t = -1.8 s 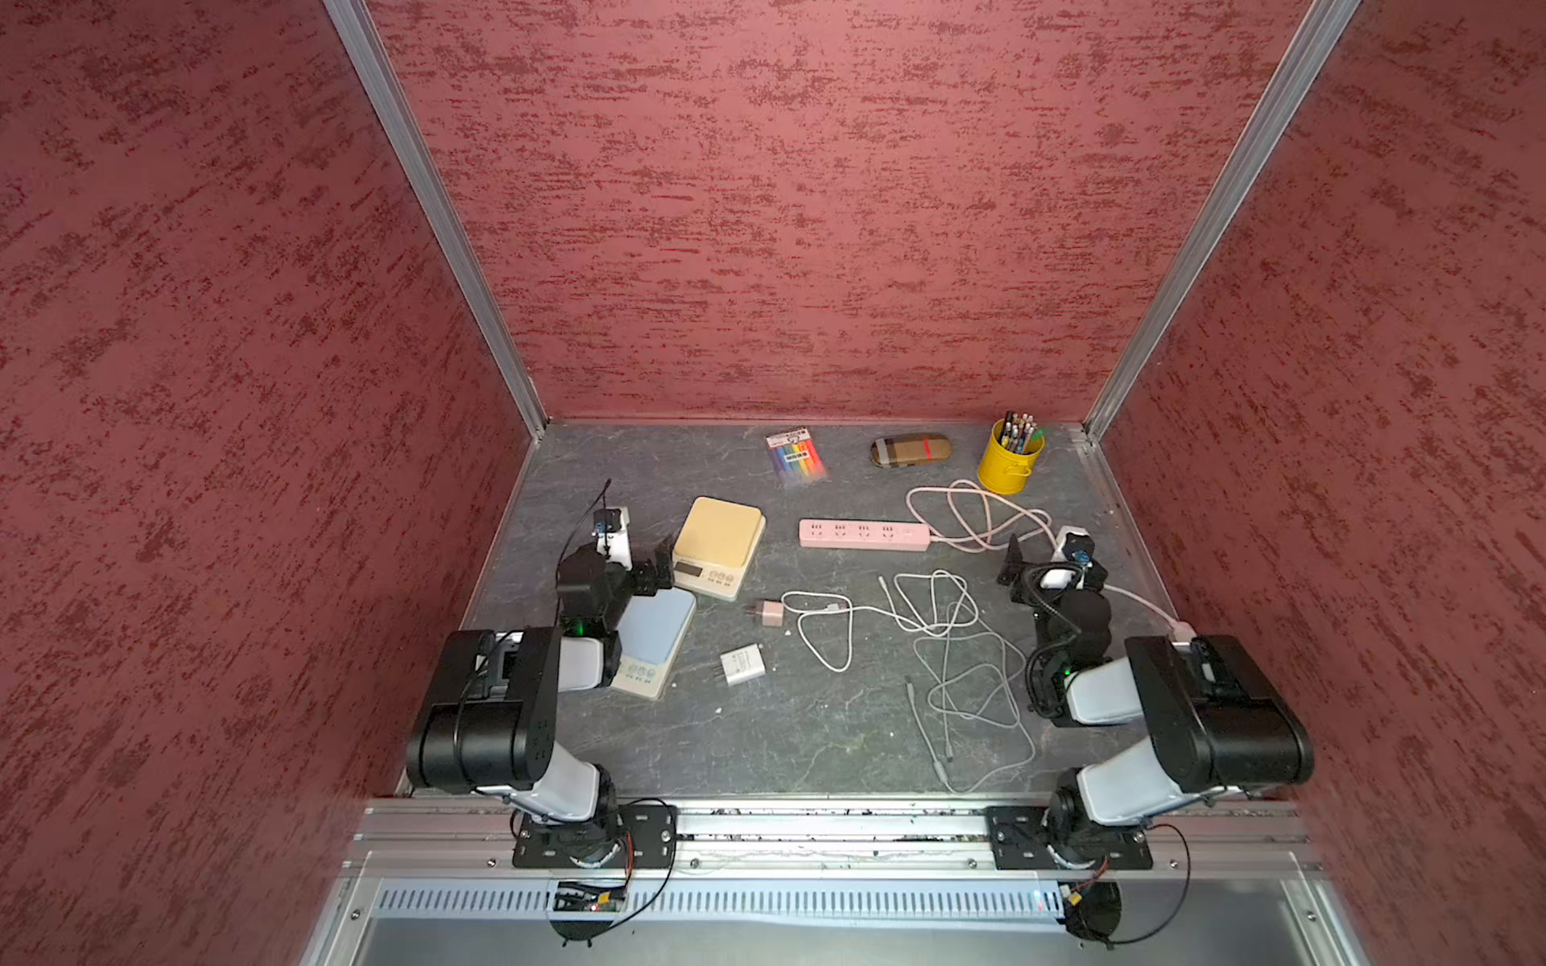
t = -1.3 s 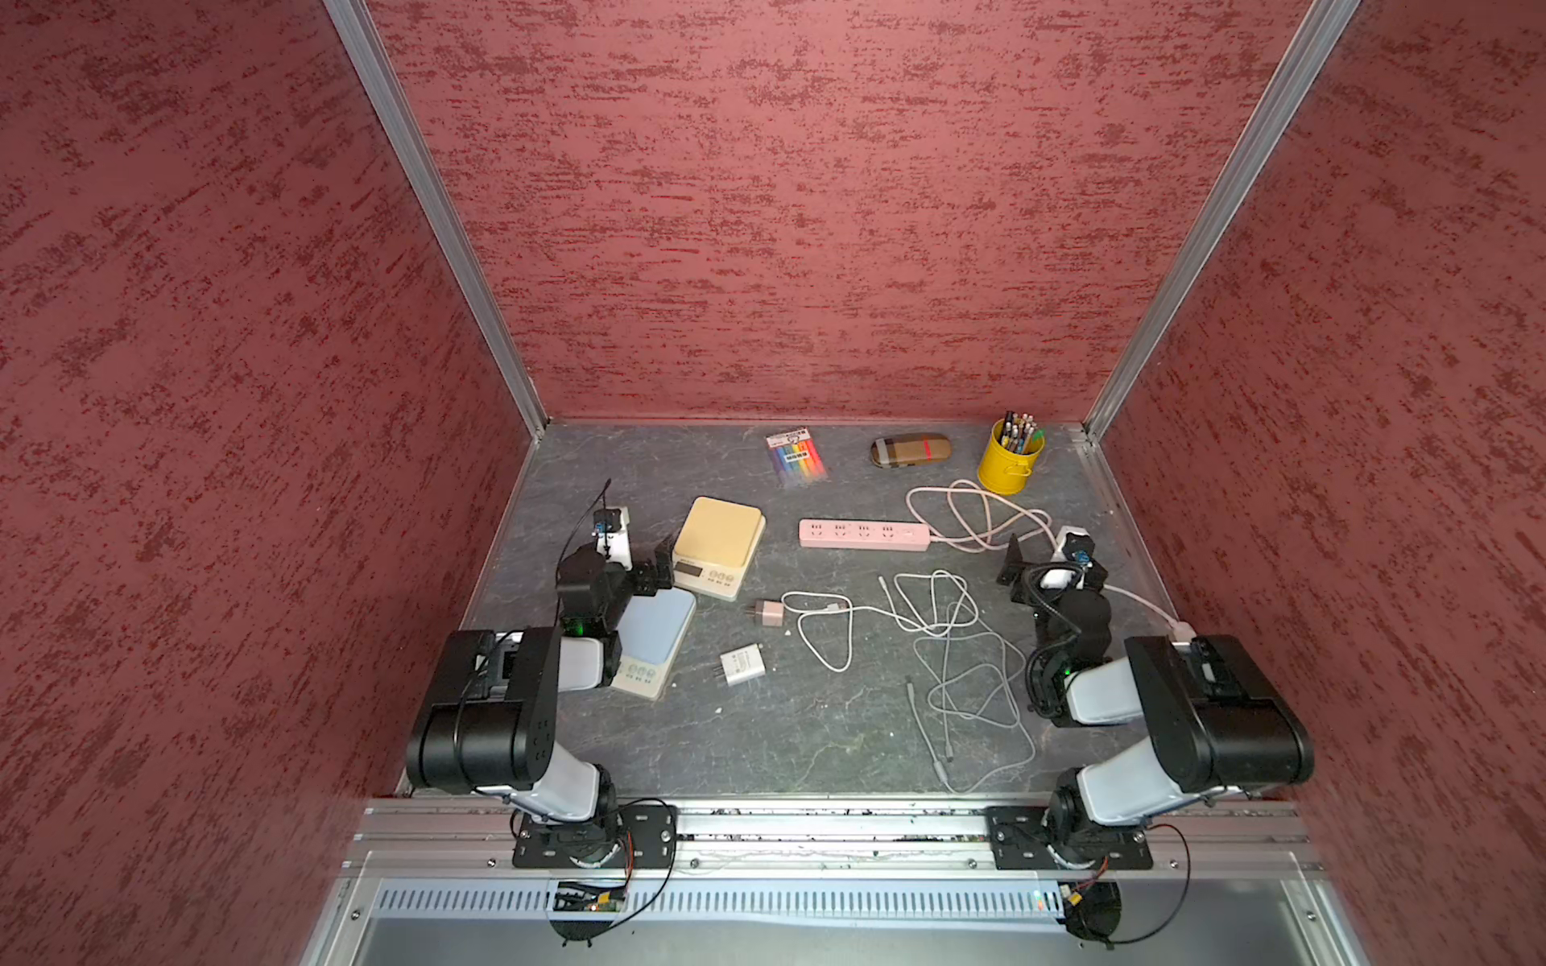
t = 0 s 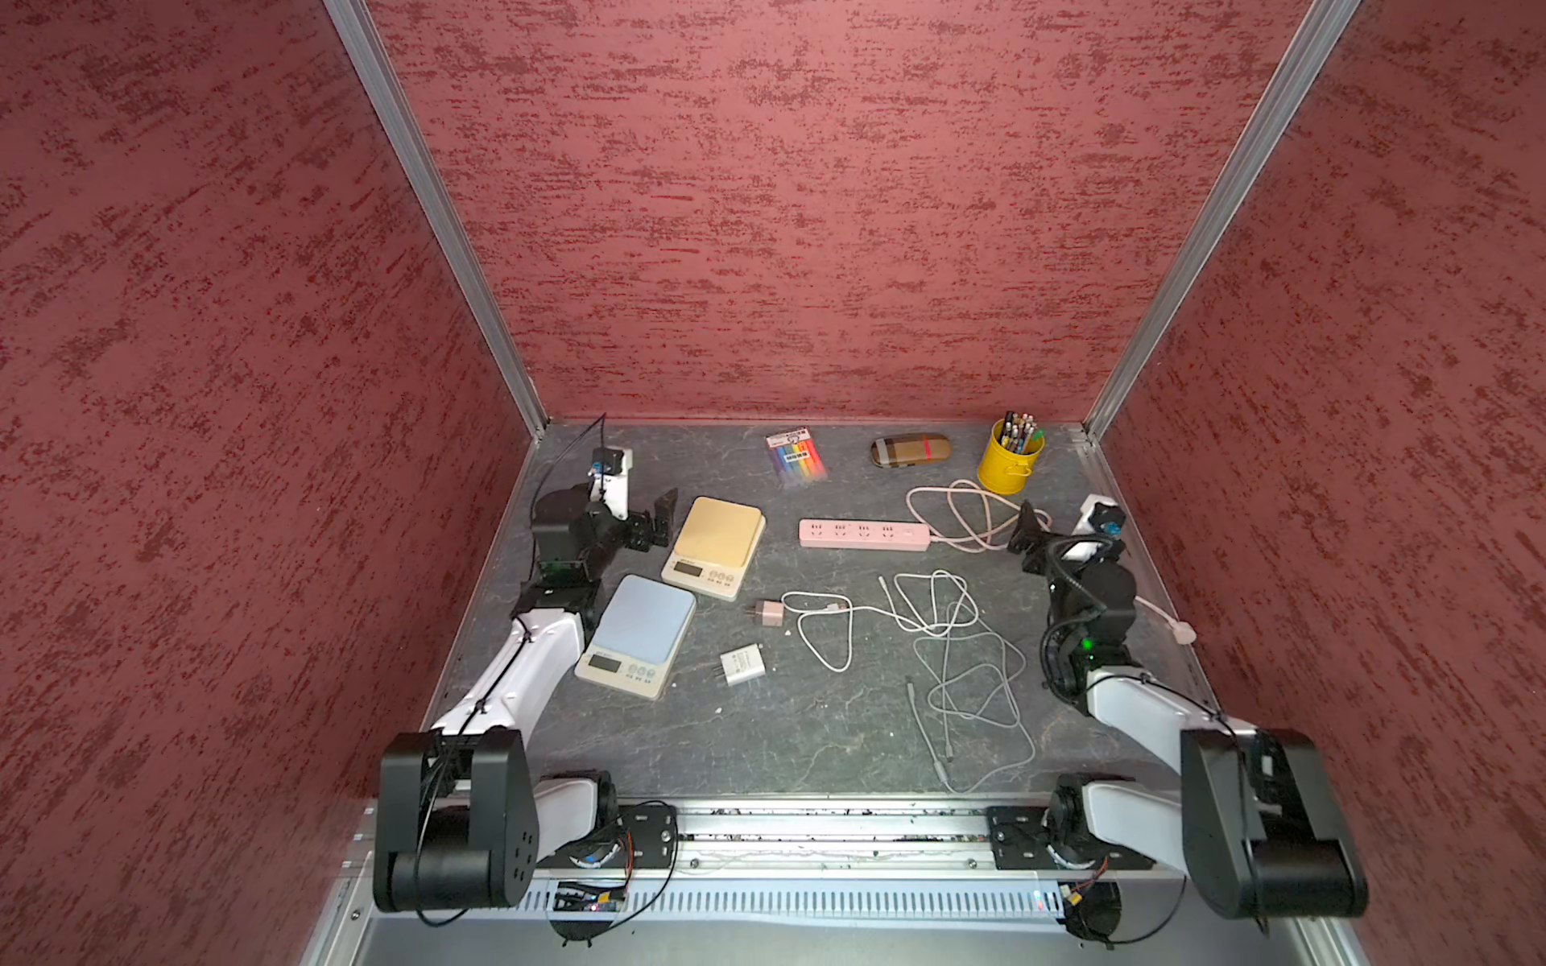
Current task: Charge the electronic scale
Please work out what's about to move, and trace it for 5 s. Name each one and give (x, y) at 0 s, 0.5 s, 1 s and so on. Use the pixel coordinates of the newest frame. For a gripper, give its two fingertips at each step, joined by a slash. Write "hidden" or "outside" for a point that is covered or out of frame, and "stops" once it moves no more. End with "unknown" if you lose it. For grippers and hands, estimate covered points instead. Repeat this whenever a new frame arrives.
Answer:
small pink charger adapter: (771, 613) (771, 613) (771, 613) (776, 605) (788, 586) (800, 567) (808, 561) (811, 562) hidden hidden hidden
robot's left gripper: (619, 480)/(676, 493) (749, 575)/(767, 615) (770, 592)/(777, 621) (777, 615)/(780, 627) (803, 585)/(807, 599) (811, 553)/(816, 567) (814, 553)/(819, 568) (814, 549)/(826, 587) (772, 483)/(814, 512) (774, 524)/(810, 526) (784, 532)/(814, 531)
robot's right gripper: (1027, 501)/(1087, 513) (922, 523)/(968, 533) (881, 545)/(925, 555) (871, 534)/(912, 546) (842, 516)/(875, 528) (809, 551)/(837, 561) (800, 558)/(820, 564) (802, 564)/(815, 568) (821, 494)/(841, 496) (834, 505)/(855, 506) (836, 507)/(856, 507)

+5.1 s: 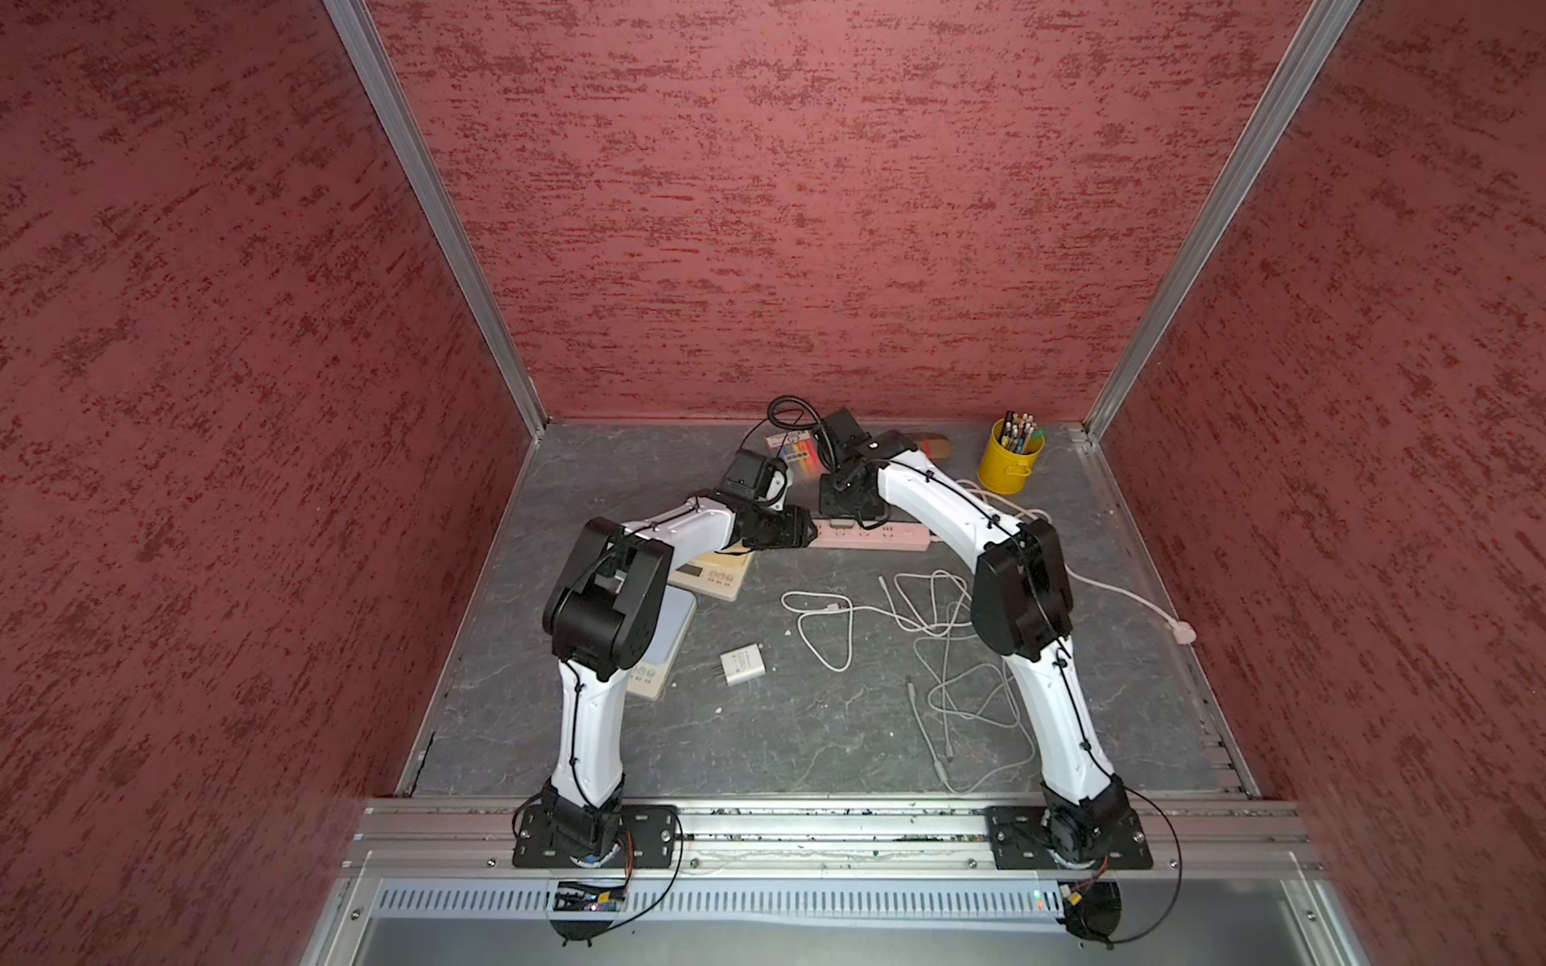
robot's left gripper: (786, 535)/(816, 534) (789, 538)/(816, 537) (789, 545)/(815, 543) (790, 545)/(814, 543) (790, 546)/(814, 545) (789, 546)/(815, 545) (780, 533)/(809, 536) (750, 596)/(777, 596) (759, 611)/(787, 611) stops
robot's right gripper: (836, 507)/(856, 508) (834, 506)/(855, 507) (836, 506)/(856, 506) (832, 515)/(852, 515) (833, 522)/(853, 522) (831, 517)/(852, 517) (829, 512)/(862, 512) (848, 610)/(882, 606) (846, 612)/(870, 609) (834, 592)/(854, 589) (845, 591)/(845, 590)

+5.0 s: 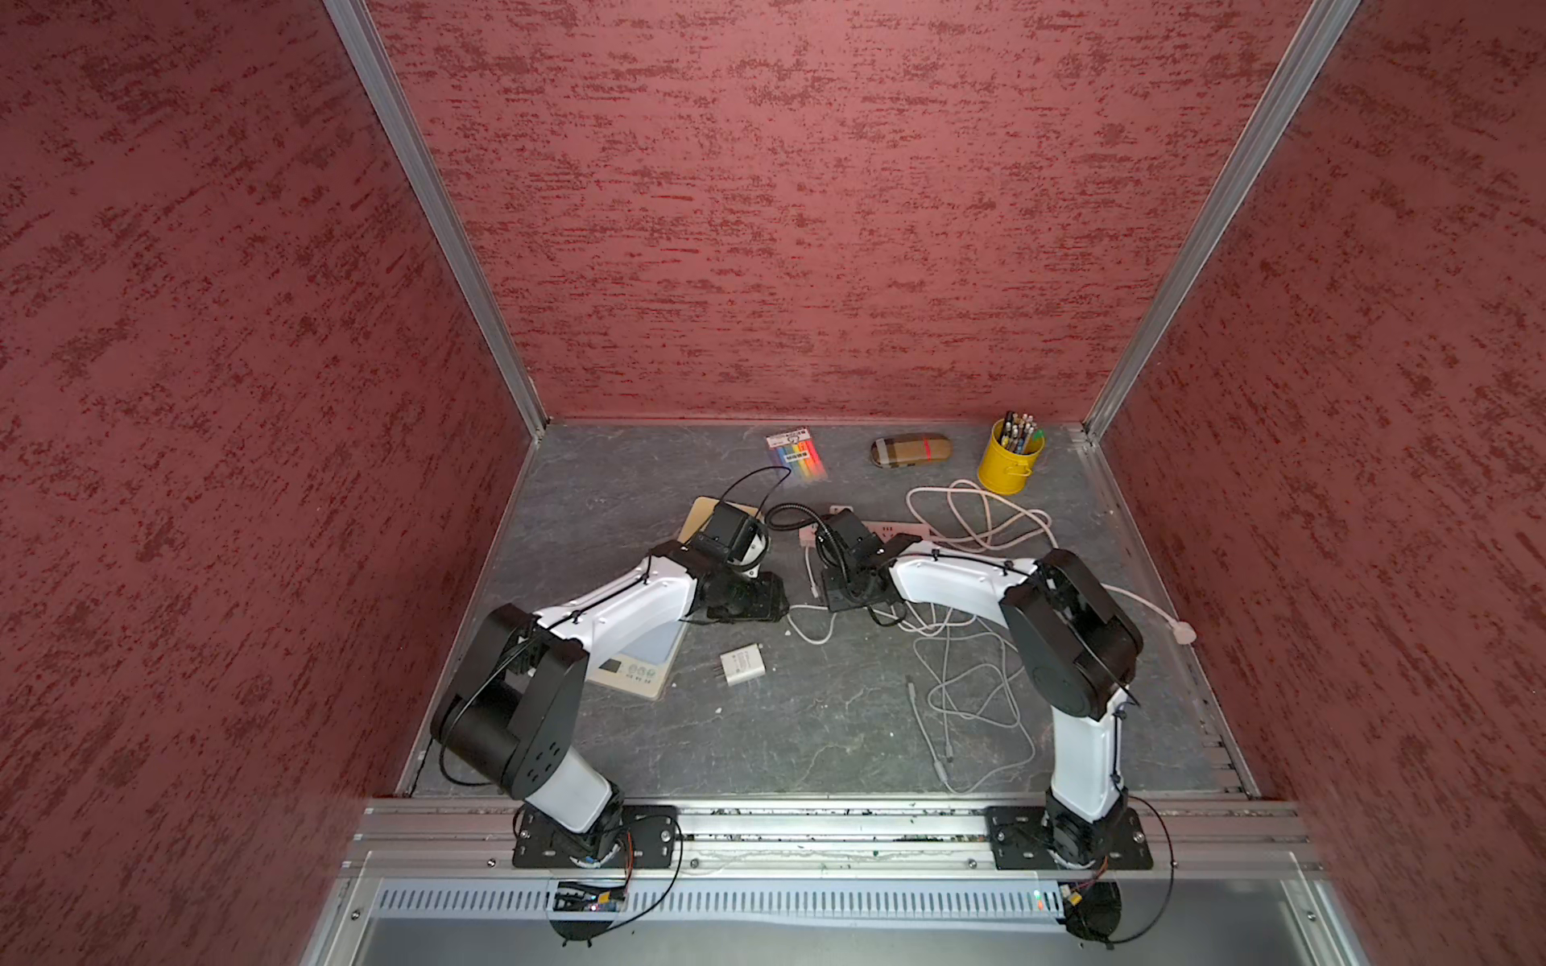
robot's left gripper: (758, 610)/(786, 609) (759, 577)/(782, 574) (809, 591)/(821, 590) (807, 563)/(809, 564) (829, 550)/(830, 552) (838, 553)/(849, 569) (833, 553)/(841, 566) (849, 565)/(850, 566) (841, 563)/(843, 565) (829, 560)/(829, 561) (829, 560)/(830, 562)
robot's right gripper: (845, 591)/(845, 590) (854, 592)/(854, 592) (852, 598)/(852, 598) (853, 572)/(865, 571) (851, 532)/(875, 533) (840, 538)/(840, 538) (855, 527)/(856, 528) (855, 526)/(858, 528) (838, 533)/(852, 542) (831, 536)/(845, 544) (829, 541)/(832, 542)

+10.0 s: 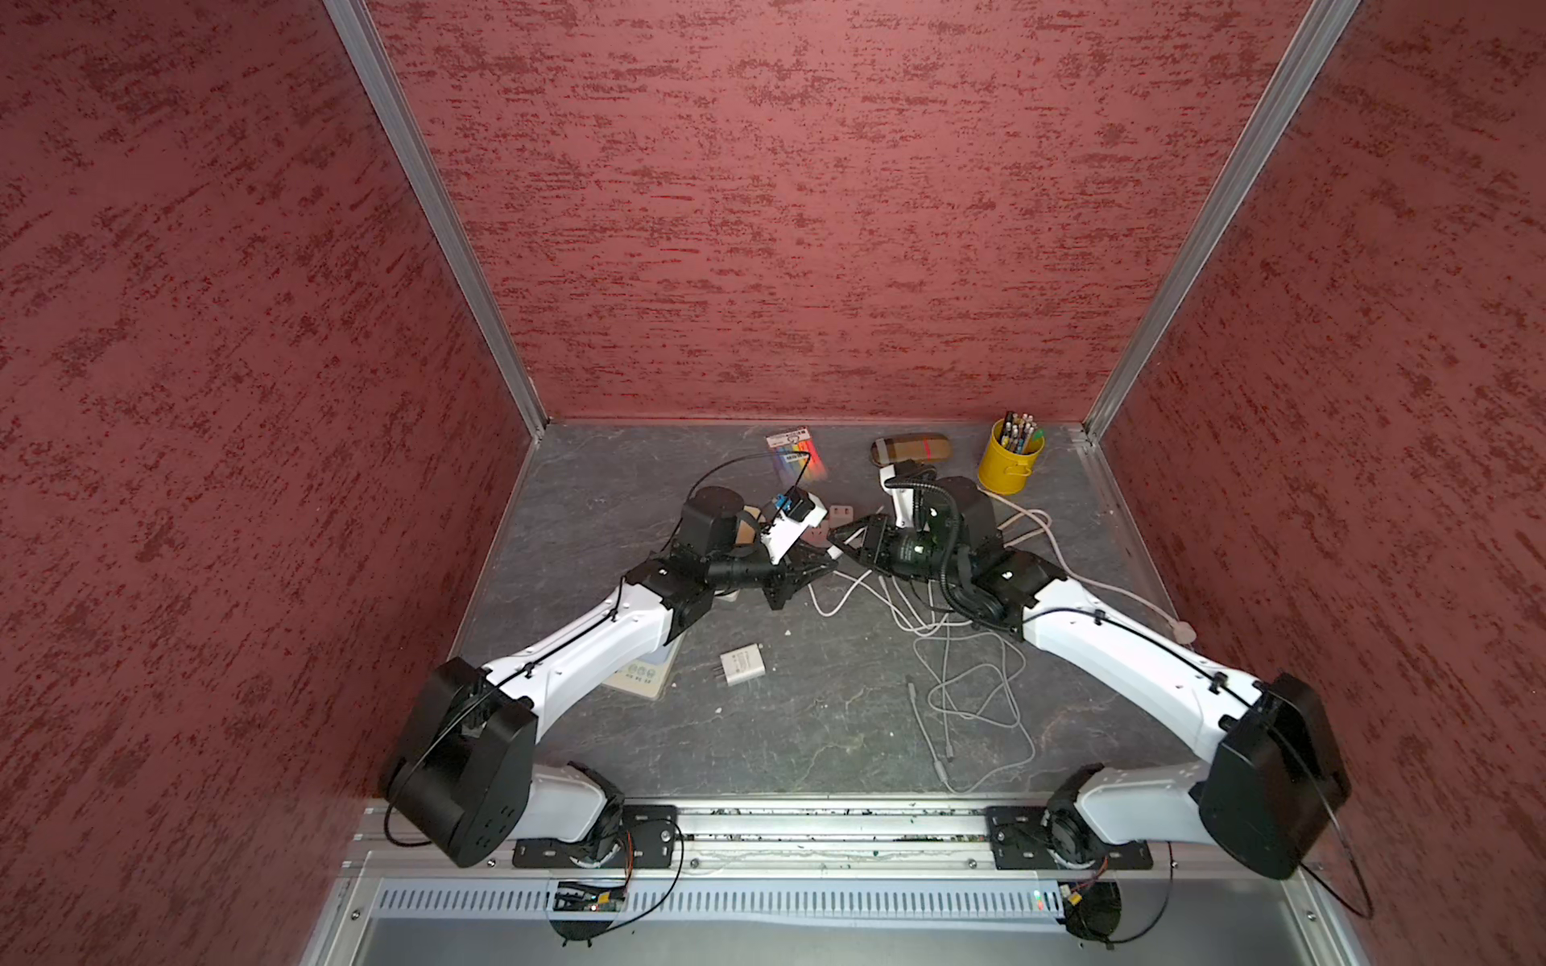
robot's left gripper: (832, 559)/(835, 564) (831, 560)/(835, 566) (800, 505)/(823, 514) (804, 517)/(821, 513) (802, 515)/(818, 510) (805, 514)/(821, 509) (805, 513)/(822, 509) (802, 523)/(818, 518) stops
robot's right gripper: (829, 533)/(837, 537) (833, 536)/(834, 536) (869, 492)/(871, 493) (854, 497)/(856, 497) (850, 475)/(851, 475) (849, 482)/(851, 482) (850, 485)/(851, 485) (850, 488)/(852, 488) stops

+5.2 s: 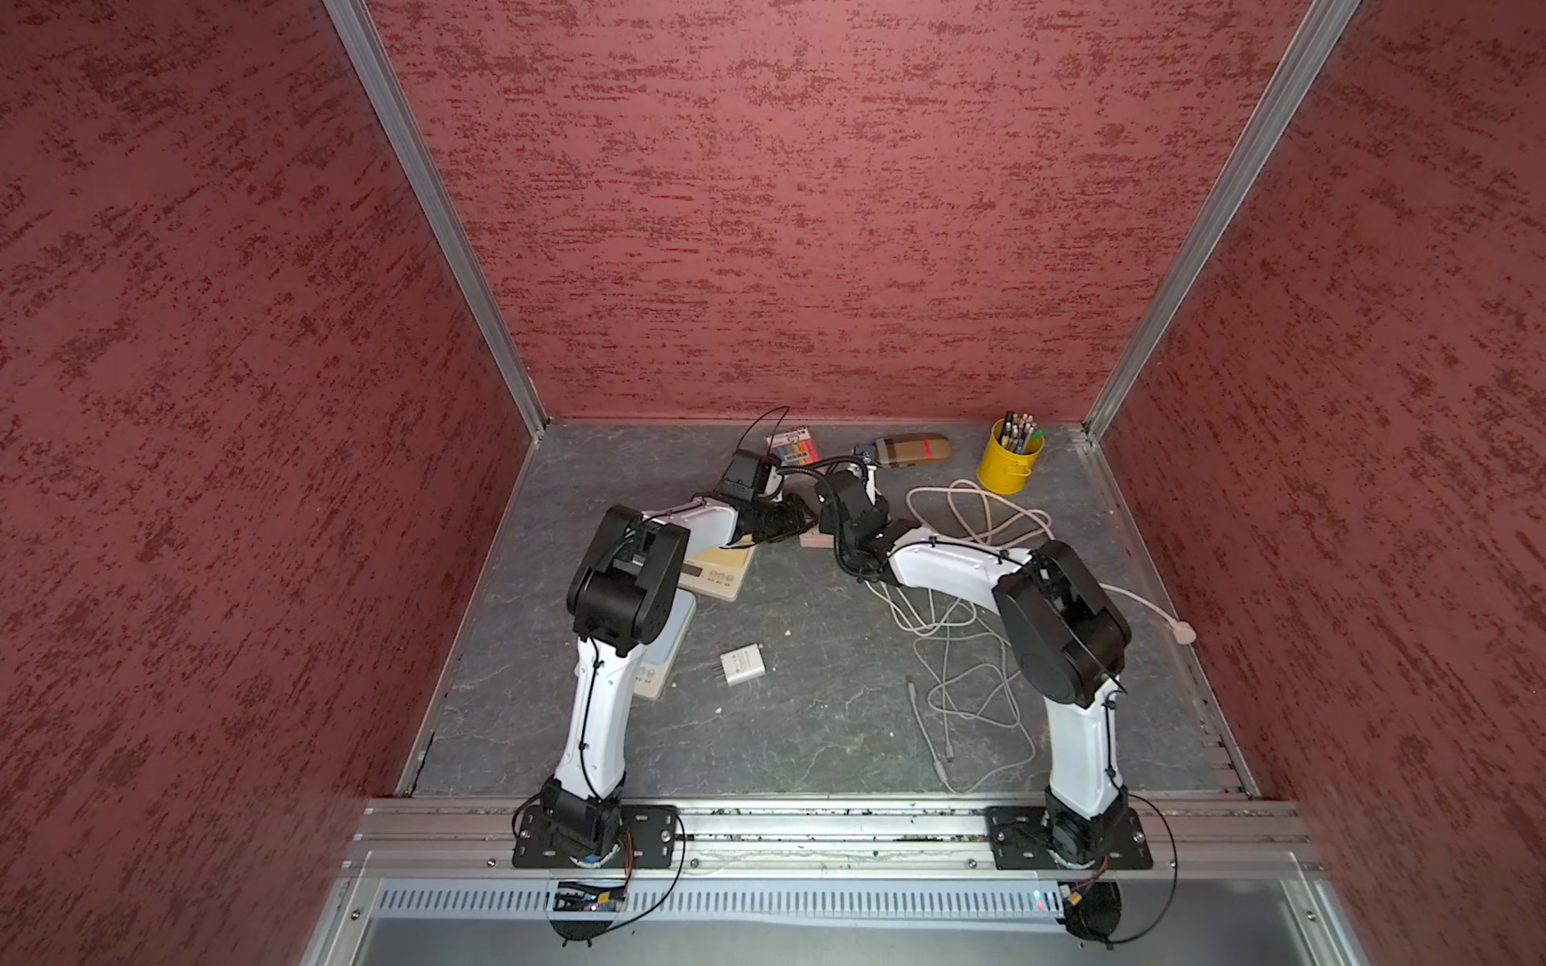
robot's left gripper: (802, 526)/(817, 521) (802, 525)/(817, 520) (803, 524)/(817, 519) (804, 523)/(818, 518) (805, 524)/(819, 519) (805, 524)/(819, 518) (805, 524)/(818, 519) (804, 526)/(818, 520) (798, 506)/(816, 500) (784, 520)/(803, 517) (833, 557)/(854, 560)
robot's right gripper: (847, 498)/(849, 498) (848, 501)/(850, 502) (848, 500)/(849, 500) (845, 501)/(846, 502) (844, 503)/(846, 503) (845, 505)/(847, 505) (844, 504)/(846, 504) (825, 513)/(846, 514) (809, 509)/(842, 511) (803, 489)/(832, 488) (911, 566)/(922, 568)

